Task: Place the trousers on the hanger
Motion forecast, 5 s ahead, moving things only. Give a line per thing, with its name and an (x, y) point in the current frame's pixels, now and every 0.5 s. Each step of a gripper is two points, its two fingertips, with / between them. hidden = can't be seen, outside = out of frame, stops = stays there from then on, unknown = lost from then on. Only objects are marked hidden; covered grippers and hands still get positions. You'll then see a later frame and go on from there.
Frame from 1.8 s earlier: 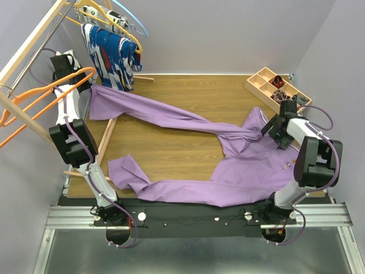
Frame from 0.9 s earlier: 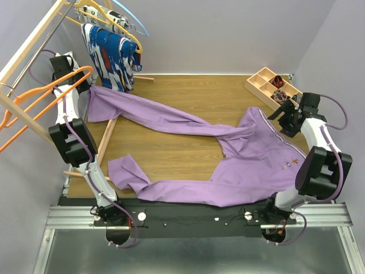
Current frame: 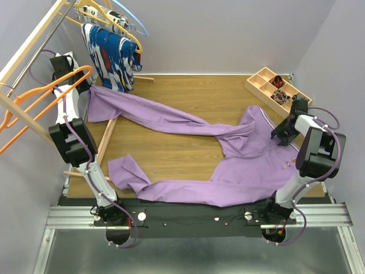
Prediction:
purple trousers: (214, 152) (221, 154) (229, 157) (231, 158) (231, 158) (231, 158) (231, 158) (231, 158) (234, 159) (233, 157) (231, 155)
orange hanger: (40, 103) (41, 104) (45, 107) (48, 111) (49, 113) (49, 112) (49, 112) (49, 112) (49, 112) (55, 106) (61, 98)
robot's left gripper: (88, 86)/(88, 86) (90, 86)/(90, 86) (94, 86)/(94, 86) (101, 96)/(112, 93) (105, 123)/(115, 117) (96, 119)/(105, 112) (102, 124)/(109, 116) (107, 121)/(107, 121) (93, 102)/(93, 102) (86, 98)/(86, 98) (95, 95)/(95, 95)
robot's right gripper: (273, 139)/(279, 145) (289, 147)/(289, 147) (301, 158)/(302, 159) (283, 134)/(293, 145) (267, 132)/(277, 142) (265, 134)/(275, 144) (264, 134)/(275, 144) (264, 133)/(275, 143) (263, 131)/(274, 141) (263, 130)/(273, 140) (266, 131)/(274, 140)

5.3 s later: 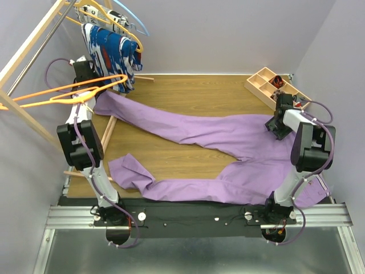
orange hanger: (65, 94) (68, 91) (73, 91) (73, 91) (74, 91) (74, 90) (73, 83) (70, 66) (67, 67) (84, 55) (98, 55)
robot's left gripper: (103, 87)/(103, 87) (107, 88)/(107, 88) (115, 90)/(115, 90) (116, 90)/(116, 90) (117, 93)/(117, 93) (118, 94)/(119, 94) (122, 99)/(124, 98) (120, 99)/(127, 97) (118, 108)/(133, 104) (122, 118)/(137, 115) (132, 113)/(146, 114)
robot's right gripper: (271, 131)/(278, 139) (272, 130)/(282, 138) (256, 97)/(271, 102) (178, 89)/(187, 79) (139, 103)/(146, 86) (124, 90)/(131, 71) (123, 83)/(126, 75) (122, 84)/(122, 84) (123, 85)/(123, 85) (135, 76)/(135, 76) (145, 75)/(145, 75)

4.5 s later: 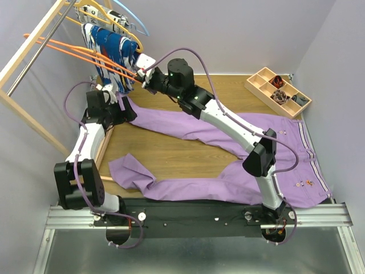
orange hanger: (84, 55) (98, 55) (107, 64) (107, 68) (105, 63) (102, 54) (94, 43) (85, 31) (89, 28) (89, 31) (87, 39)
robot's left gripper: (122, 118)/(137, 115) (132, 113)/(146, 114) (134, 88)/(147, 90) (136, 79)/(148, 77) (143, 75)/(145, 74) (143, 72)/(146, 71) (119, 35)/(121, 31) (112, 18)/(112, 14) (115, 20)/(115, 16) (120, 30)/(120, 20) (123, 43)/(127, 34)
robot's right gripper: (135, 76)/(135, 76) (145, 75)/(145, 75) (148, 88)/(148, 88) (147, 91)/(147, 91) (146, 94)/(146, 94) (139, 103)/(149, 86) (150, 104)/(162, 84) (154, 111)/(166, 94) (155, 111)/(167, 94) (157, 110)/(170, 93) (162, 106)/(177, 90)

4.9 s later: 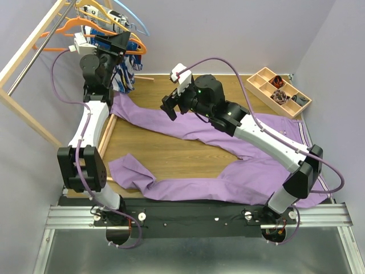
robot's left gripper: (124, 42)/(127, 32) (116, 57)/(122, 48) (115, 101)/(124, 93) (113, 103)/(124, 96) (108, 112)/(116, 106) (105, 115)/(111, 109) (106, 113)/(110, 108) (108, 108)/(108, 108) (98, 115)/(102, 110) (100, 114)/(107, 107) (107, 110)/(108, 108)
robot's right gripper: (161, 106)/(175, 90) (166, 104)/(183, 90) (211, 104)/(230, 101) (235, 124)/(251, 130) (235, 127)/(251, 135) (235, 128)/(251, 136) (235, 131)/(250, 139) (236, 132)/(251, 139) (237, 131)/(252, 139) (236, 129)/(251, 137) (238, 128)/(253, 136)

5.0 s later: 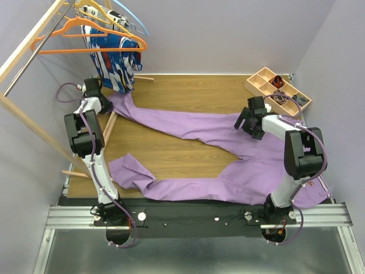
purple trousers: (232, 154) (232, 153) (231, 152) (227, 145) stops
robot's left gripper: (107, 110)/(108, 108) (108, 110)/(108, 110) (99, 96)/(101, 95) (127, 105)/(134, 102) (134, 116)/(142, 112) (132, 121)/(139, 116) (135, 116)/(135, 115) (127, 114)/(127, 114) (126, 117)/(126, 117) (125, 114)/(125, 114) (127, 114)/(127, 114)
robot's right gripper: (238, 128)/(253, 136) (238, 127)/(253, 135) (240, 125)/(254, 133) (245, 113)/(258, 122) (246, 110)/(259, 119) (246, 110)/(259, 119) (245, 110)/(258, 119) (246, 110)/(258, 119) (245, 114)/(260, 123) (250, 141)/(265, 151) (260, 137)/(275, 148)

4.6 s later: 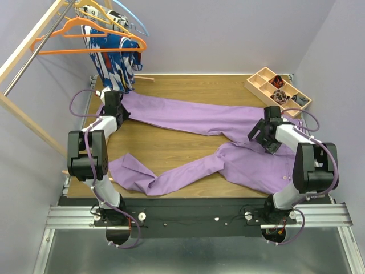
purple trousers: (225, 146) (225, 145) (225, 144) (225, 143) (225, 143) (225, 143) (225, 143) (225, 143) (225, 143) (226, 141) (229, 136)
robot's left gripper: (125, 114)/(125, 114) (129, 113)/(129, 113) (129, 106)/(134, 104) (129, 127)/(138, 124) (116, 152)/(122, 149) (122, 161)/(127, 158) (128, 164)/(133, 161) (126, 164)/(132, 162) (124, 166)/(130, 162) (128, 162)/(128, 162) (114, 110)/(114, 110)
robot's right gripper: (252, 140)/(266, 151) (261, 136)/(276, 146) (261, 131)/(277, 140) (249, 132)/(264, 141) (244, 140)/(259, 148) (243, 143)/(258, 151) (242, 144)/(257, 152) (242, 144)/(257, 152) (242, 143)/(256, 151) (242, 143)/(256, 151) (248, 143)/(264, 151)

